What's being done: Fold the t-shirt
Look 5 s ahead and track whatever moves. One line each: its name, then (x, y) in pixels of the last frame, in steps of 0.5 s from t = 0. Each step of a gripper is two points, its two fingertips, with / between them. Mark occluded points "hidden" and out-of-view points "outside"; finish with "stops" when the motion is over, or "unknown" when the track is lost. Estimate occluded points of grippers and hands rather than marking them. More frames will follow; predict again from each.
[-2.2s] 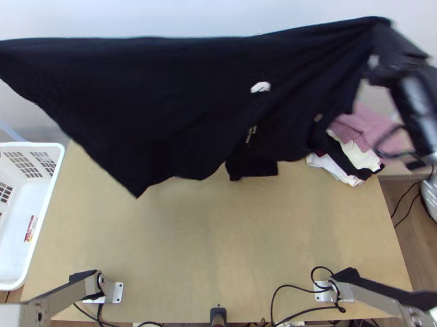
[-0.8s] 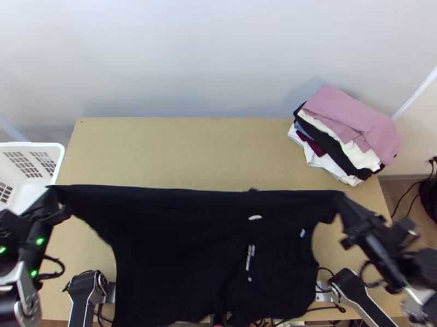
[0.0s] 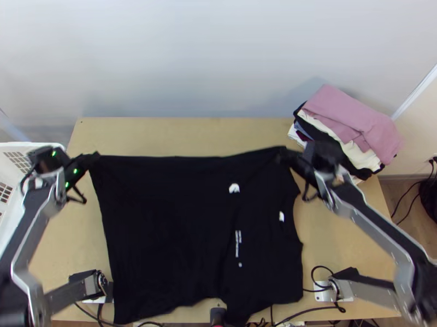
black t-shirt: (199, 230) (197, 196) (197, 184) stops
robot's left gripper: (81, 160)/(102, 147) (95, 126)/(102, 122) (103, 117)/(103, 117) (88, 104)/(88, 104) (76, 109)/(76, 109) (75, 116)/(75, 116) (77, 118)/(77, 118) (76, 118)/(76, 118) (78, 121)/(78, 121) (109, 195)/(109, 195) (112, 246)/(112, 246)
robot's right gripper: (281, 144)/(281, 144) (275, 113)/(275, 113) (267, 105)/(267, 105) (268, 97)/(268, 97) (295, 161)/(295, 161) (296, 215)/(296, 215) (292, 231)/(292, 231) (283, 233)/(283, 233) (276, 228)/(276, 228) stops

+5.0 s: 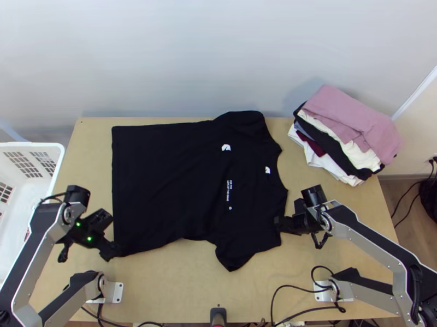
black t-shirt: (197, 184) (197, 184) (197, 184) (199, 175) (194, 155) (175, 118) (172, 89) (179, 89) (188, 150) (196, 212) (195, 231)
robot's left gripper: (112, 246)/(112, 246) (119, 250)/(119, 250) (118, 245)/(118, 245) (108, 198)/(108, 198) (64, 155)/(93, 155) outside/(36, 79) outside/(25, 35) outside/(5, 20) outside (1, 160)/(38, 146) (63, 167)/(81, 160)
robot's right gripper: (277, 228)/(277, 228) (277, 227)/(277, 227) (280, 223)/(280, 223) (293, 191)/(293, 191) (305, 148)/(305, 148) (318, 71)/(318, 71) (298, 9)/(335, 10) outside outside (364, 145)/(395, 139) (296, 157)/(302, 157)

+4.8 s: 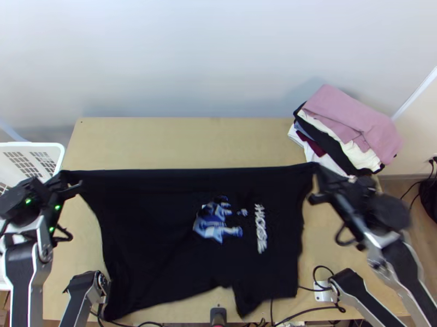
black t-shirt: (197, 233) (193, 228) (191, 202) (193, 184) (193, 188) (193, 192) stops
robot's left gripper: (54, 173)/(74, 166) (77, 160)/(94, 154) (91, 133)/(98, 131) (92, 123)/(114, 115) (95, 124)/(115, 116) (93, 145)/(113, 137) (108, 159)/(108, 159) (90, 159)/(90, 159) (79, 157)/(79, 157) (78, 159)/(78, 159) (86, 162)/(86, 162)
robot's right gripper: (302, 162)/(329, 159) (275, 150)/(298, 153) (268, 127)/(289, 132) (278, 118)/(283, 120) (271, 121)/(291, 129) (272, 134)/(294, 141) (279, 154)/(279, 154) (280, 165)/(280, 165) (279, 219)/(279, 219) (272, 233)/(272, 233) (269, 234)/(269, 234)

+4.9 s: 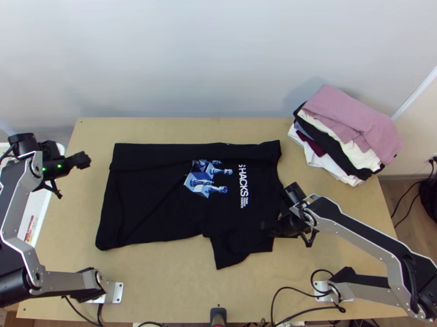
black t-shirt: (193, 195) (193, 195) (193, 195) (193, 195) (193, 195) (193, 195) (194, 194) (195, 192) (195, 190) (197, 184) (196, 175)
robot's left gripper: (83, 161)/(83, 161) (96, 194)/(96, 194) (95, 237)/(95, 237) (102, 246)/(102, 246) (107, 240)/(107, 240) (96, 241)/(96, 241) (86, 222)/(102, 238) (82, 218)/(99, 232) (81, 201)/(100, 215) (83, 180)/(103, 190) (86, 156)/(107, 162)
robot's right gripper: (269, 234)/(269, 234) (266, 233)/(266, 233) (266, 233)/(266, 233) (266, 233)/(266, 233) (268, 232)/(268, 232) (272, 232)/(272, 232) (276, 229)/(276, 229) (282, 225)/(282, 225) (278, 215)/(278, 215) (275, 196)/(275, 196) (272, 164)/(272, 164)

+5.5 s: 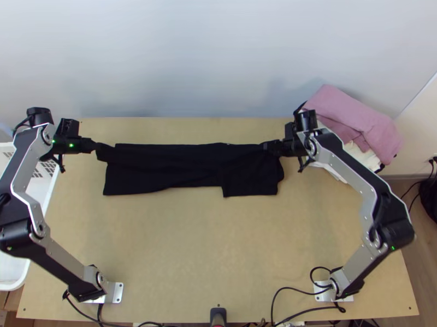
black t-shirt: (194, 168) (194, 165) (195, 164) (195, 164) (195, 164) (195, 164) (196, 164) (196, 164) (171, 167) (171, 165) (173, 163)
robot's left gripper: (90, 143)/(110, 145) (103, 141)/(110, 141) (111, 144)/(111, 144) (100, 151)/(100, 151) (99, 163)/(99, 163) (109, 167)/(109, 167) (131, 161)/(131, 161) (141, 160)/(141, 160) (101, 167)/(101, 167) (100, 157)/(100, 157) (143, 145)/(143, 145)
robot's right gripper: (271, 147)/(271, 147) (271, 143)/(271, 143) (272, 143)/(272, 143) (273, 134)/(273, 134) (275, 133)/(275, 133) (279, 136)/(279, 136) (281, 136)/(281, 136) (281, 136)/(281, 136) (283, 137)/(283, 137) stops

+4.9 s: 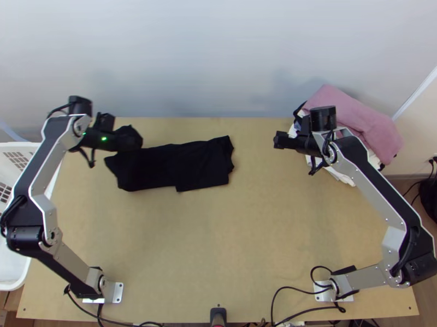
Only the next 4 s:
black t-shirt: (172, 163) (182, 161) (186, 161) (192, 161) stops
robot's left gripper: (139, 146)/(139, 146) (172, 140)/(172, 140) (191, 143)/(191, 143) (205, 144)/(205, 144) (219, 142)/(219, 142) (186, 125)/(186, 125) (166, 160)/(166, 160) (157, 157)/(157, 157) (153, 145)/(153, 145)
robot's right gripper: (285, 138)/(285, 138) (286, 144)/(286, 144) (285, 141)/(285, 141) (284, 142)/(284, 142) (282, 148)/(282, 148) (277, 150)/(277, 150) (273, 152)/(273, 152) (273, 152)/(273, 152) (245, 151)/(245, 151)

